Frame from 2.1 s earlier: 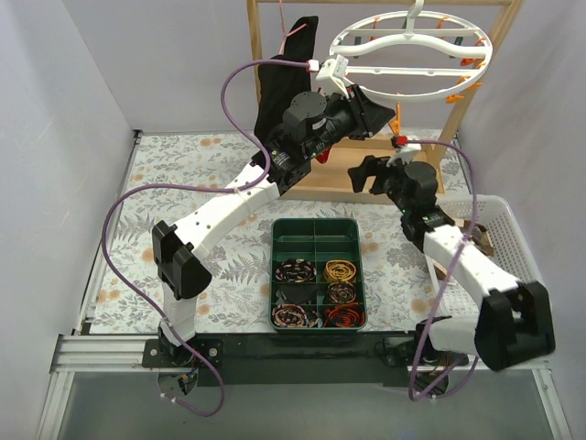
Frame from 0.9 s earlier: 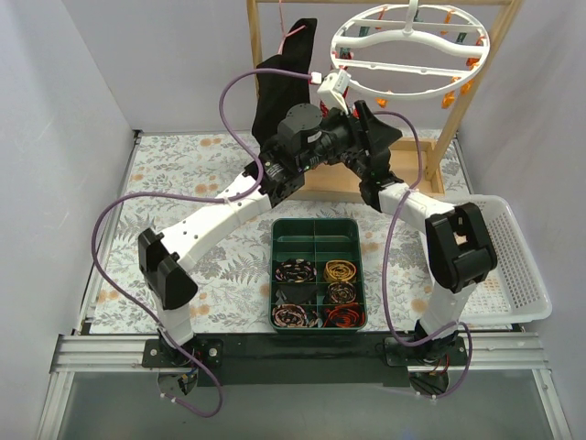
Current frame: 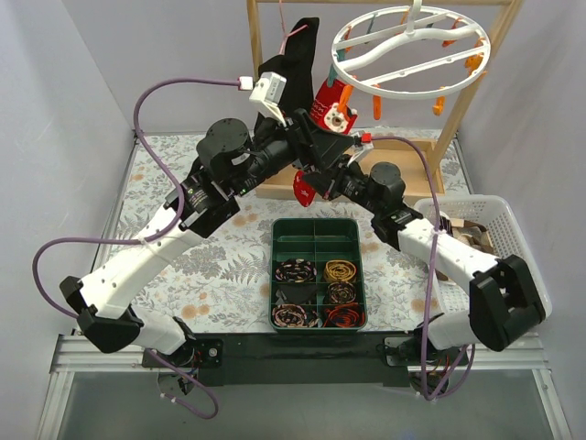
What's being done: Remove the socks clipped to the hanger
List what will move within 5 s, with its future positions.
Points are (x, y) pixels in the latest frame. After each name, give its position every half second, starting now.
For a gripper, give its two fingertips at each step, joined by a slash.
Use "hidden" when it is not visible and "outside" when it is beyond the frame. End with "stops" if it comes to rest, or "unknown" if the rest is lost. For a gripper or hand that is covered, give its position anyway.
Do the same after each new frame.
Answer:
red sock with bear face: (322, 154) (340, 170) (349, 178) (350, 178) (352, 178) (353, 178) (345, 217) (389, 216) (499, 233) (476, 258) (454, 277)
red snowflake sock: (327, 115) (336, 122) (332, 130) (336, 128) stops
robot's left gripper: (334, 133)/(353, 137) (337, 132)/(364, 136) (332, 113)/(349, 113) (352, 114)/(363, 114) (362, 109)/(372, 108) (370, 101)/(378, 100) (376, 98)/(379, 97) stops
robot's right gripper: (302, 175)/(302, 175) (320, 194)/(320, 194) (329, 204)/(329, 204) (330, 203)/(330, 203) (331, 203)/(331, 203) (333, 204)/(333, 204) (335, 212)/(335, 212) (386, 206)/(386, 206) (476, 217)/(476, 217) (453, 233)/(482, 255) (381, 197)/(408, 200)

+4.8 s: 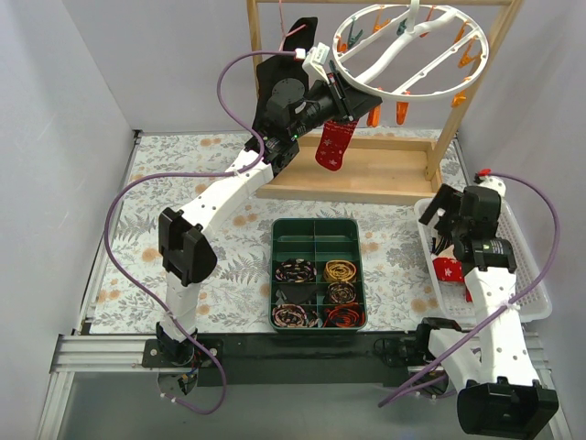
red snowflake sock: (336, 132) (337, 130) (337, 130) (338, 131) (331, 139) (330, 149) (333, 160) (338, 168) (340, 169) (344, 169) (348, 178)
robot's left gripper: (378, 100)/(381, 100) (378, 100)/(381, 99) (378, 101)/(381, 100) (378, 101)/(381, 100) (374, 104)/(379, 103) (364, 129)/(376, 128) (327, 117)/(346, 116) (339, 117)/(353, 116) (350, 102)/(358, 101) (360, 105)/(365, 103) (367, 101)/(369, 100)
robot's right gripper: (427, 212)/(458, 227) (344, 186)/(368, 178) (329, 170)/(352, 158) (321, 148)/(339, 139) (315, 151)/(315, 151) (315, 165)/(315, 165) (319, 180)/(319, 180) (326, 186)/(326, 186) (327, 189)/(327, 189) (328, 191)/(328, 191) (331, 199)/(331, 199)

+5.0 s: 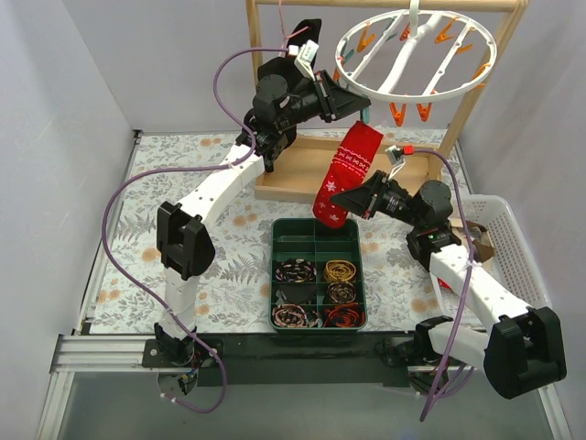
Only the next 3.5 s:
red sock with bear face: (455, 282) hidden (457, 280) (457, 280) (457, 280) (460, 280) (464, 280) (467, 280)
red snowflake sock: (347, 174) (364, 212) (435, 215) hidden (455, 257) (453, 255) (450, 252) (448, 250)
robot's left gripper: (367, 101)/(369, 101) (363, 104)/(367, 104) (346, 120)/(362, 117) (316, 148)/(331, 148) (287, 204)/(301, 207) (276, 228)/(289, 228) (267, 247)/(280, 244) (262, 259)/(274, 255)
robot's right gripper: (330, 195)/(330, 195) (356, 203)/(356, 203) (443, 210)/(443, 210) (458, 245)/(467, 252) (445, 234)/(473, 255) (363, 216)/(397, 222) (308, 249)/(340, 244) (338, 262)/(363, 259)

